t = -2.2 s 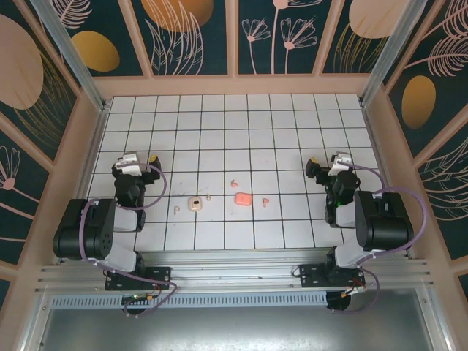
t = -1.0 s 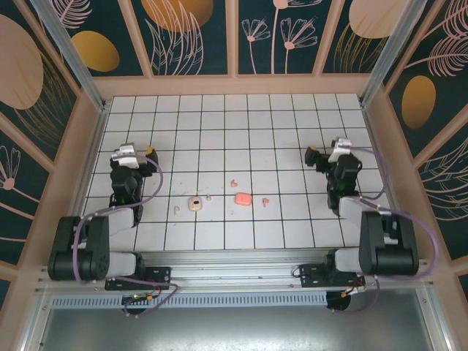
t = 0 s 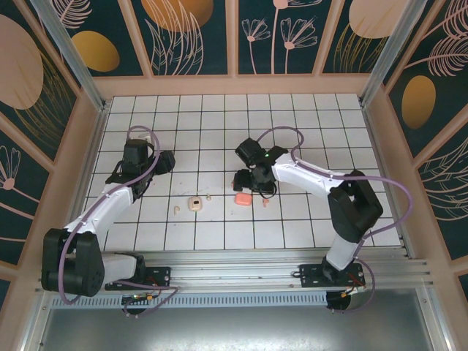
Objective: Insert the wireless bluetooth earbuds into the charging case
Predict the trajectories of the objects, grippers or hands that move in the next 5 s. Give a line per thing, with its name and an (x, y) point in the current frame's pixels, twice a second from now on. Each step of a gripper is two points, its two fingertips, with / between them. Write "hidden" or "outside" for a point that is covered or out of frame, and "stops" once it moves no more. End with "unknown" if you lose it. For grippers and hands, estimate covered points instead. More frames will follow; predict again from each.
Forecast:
pink charging case: (244, 199) (244, 199) (244, 199) hidden hidden (208, 147) (199, 152) (194, 153) (194, 153) (199, 156) (209, 162)
robot's left gripper: (152, 160)/(169, 156) (152, 162)/(169, 158) (152, 162)/(169, 158) (156, 162)/(171, 159) (185, 159)/(195, 166) (192, 157)/(201, 167) (193, 156)/(200, 164) (192, 154)/(198, 161) (193, 156)/(197, 160) (198, 160)/(200, 163) (206, 163)/(207, 167)
robot's right gripper: (240, 188)/(261, 190) (235, 196)/(254, 197) (236, 200)/(253, 200) (235, 195)/(250, 196) (220, 148)/(229, 152) (207, 147)/(213, 150) (198, 154)/(204, 157) (192, 154)/(198, 157) (192, 153)/(198, 156) (203, 158)/(213, 158) (226, 159)/(231, 146)

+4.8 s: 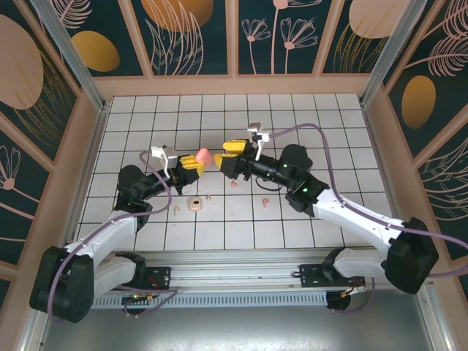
pink charging case: (204, 157) (216, 170) (218, 173) (223, 170) (229, 168) (229, 169) (223, 173) stops
robot's left gripper: (202, 160)/(204, 164) (213, 172)/(214, 176) (215, 174)/(216, 179) (216, 177)/(217, 182) (213, 159)/(219, 176) (216, 164)/(221, 181) (219, 170)/(221, 178) (219, 172)/(221, 176) (221, 170)/(222, 174) (221, 171)/(222, 176) (220, 168)/(222, 179)
robot's right gripper: (216, 156)/(224, 146) (232, 166)/(233, 150) (226, 179)/(223, 166) (223, 179)/(221, 174) (234, 170)/(234, 167) (235, 171)/(235, 167) (229, 175)/(228, 171) (228, 177)/(227, 168) (235, 181)/(234, 166) (228, 179)/(227, 168) (227, 173)/(227, 168)

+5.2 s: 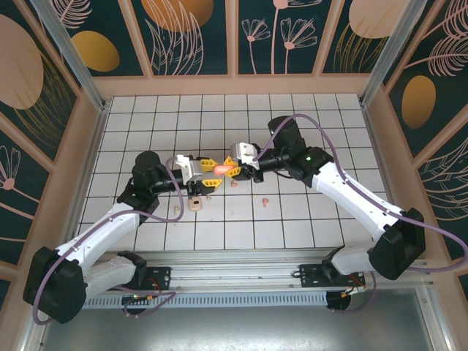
pink charging case: (224, 170) (223, 171) (223, 169) (223, 169) (224, 168) (223, 167) (220, 165) (218, 162) stops
robot's left gripper: (220, 167)/(222, 180) (221, 172)/(222, 178) (220, 170)/(221, 175) (220, 169)/(221, 174) (220, 171)/(222, 177) (219, 170)/(220, 175) (216, 168)/(218, 172) (214, 164)/(217, 168) stops
robot's right gripper: (226, 173)/(225, 167) (226, 176)/(225, 170) (226, 173)/(225, 163) (227, 172)/(227, 161) (231, 162)/(232, 152) (231, 161)/(233, 151) (232, 157)/(235, 147) (236, 150)/(240, 143) (247, 152)/(254, 147) (259, 170)/(267, 170) (267, 194)/(275, 195)

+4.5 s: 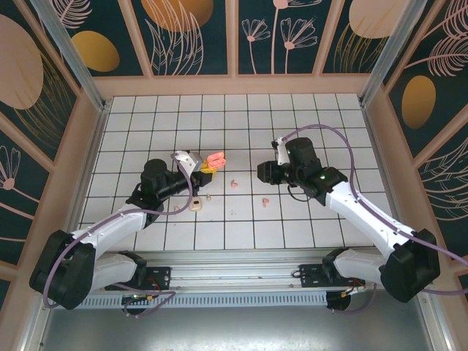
pink earbud: (265, 202) (265, 202) (265, 202) (265, 202) (265, 202) (265, 202) (259, 193) (248, 177) (237, 162) (231, 157) (228, 159)
robot's right gripper: (259, 170)/(266, 169) (267, 194)/(275, 195) (264, 201)/(273, 202) (262, 200)/(271, 201) (262, 200)/(270, 201) (262, 201)/(269, 201) (261, 193)/(266, 194) (247, 159)/(251, 159) (236, 157)/(239, 155) (229, 160)/(232, 158) (228, 160)/(231, 158)

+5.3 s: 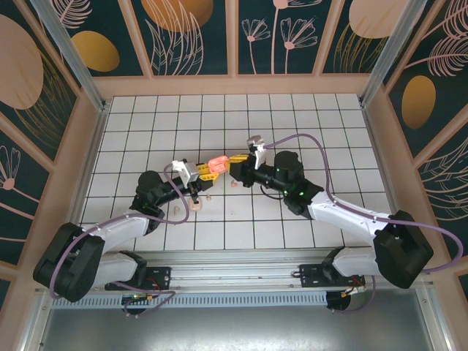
pink charging case: (218, 165) (217, 164) (217, 163) (217, 163) (216, 162) (215, 161) (212, 160) stops
pink earbud: (227, 160) (227, 161) (228, 172) (227, 200) (223, 235) (221, 257) (221, 257) hidden hidden hidden hidden
robot's left gripper: (215, 169)/(217, 172) (215, 169)/(217, 173) (215, 168)/(217, 172) (216, 168)/(218, 172) (214, 166)/(216, 169) (212, 165)/(214, 168) (209, 165)/(212, 168) stops
robot's right gripper: (227, 162)/(230, 160) (226, 164)/(230, 160) (227, 162)/(237, 154) (242, 165)/(250, 152) (246, 168)/(254, 158) (235, 204)/(241, 194) (233, 247)/(229, 235) (228, 258)/(220, 250) (227, 258)/(218, 252) (224, 258)/(218, 254) (222, 257)/(218, 254)

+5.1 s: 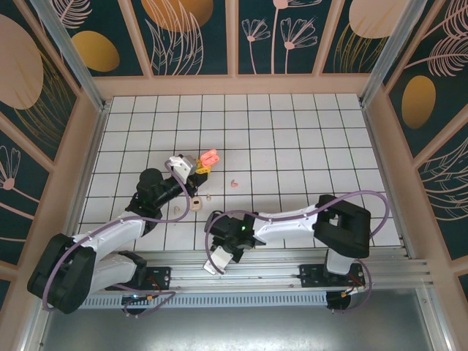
pink charging case: (209, 159) (209, 159) (209, 159) (209, 159) (208, 159) (208, 159) (211, 161) (216, 164) (221, 167) (228, 169) (229, 169)
pink earbud: hidden hidden hidden hidden hidden hidden hidden (231, 199) (243, 184) (241, 175) (237, 170)
robot's left gripper: (206, 163)/(209, 166) (206, 164)/(209, 167) (206, 165)/(209, 168) (206, 165)/(208, 168) (206, 165)/(208, 168) (206, 165)/(208, 168) (207, 165)/(209, 168) (214, 168)/(216, 172) (218, 170)/(220, 174) (225, 173)/(227, 177) (227, 173)/(228, 177)
robot's right gripper: (221, 256)/(216, 252) (223, 237)/(220, 232) (241, 230)/(239, 224) (242, 230)/(239, 220) (240, 231)/(238, 222) (240, 232)/(239, 225) (234, 223)/(234, 218) (234, 197)/(235, 192) (245, 187)/(246, 182) (243, 180)/(243, 175) (239, 174)/(238, 169)

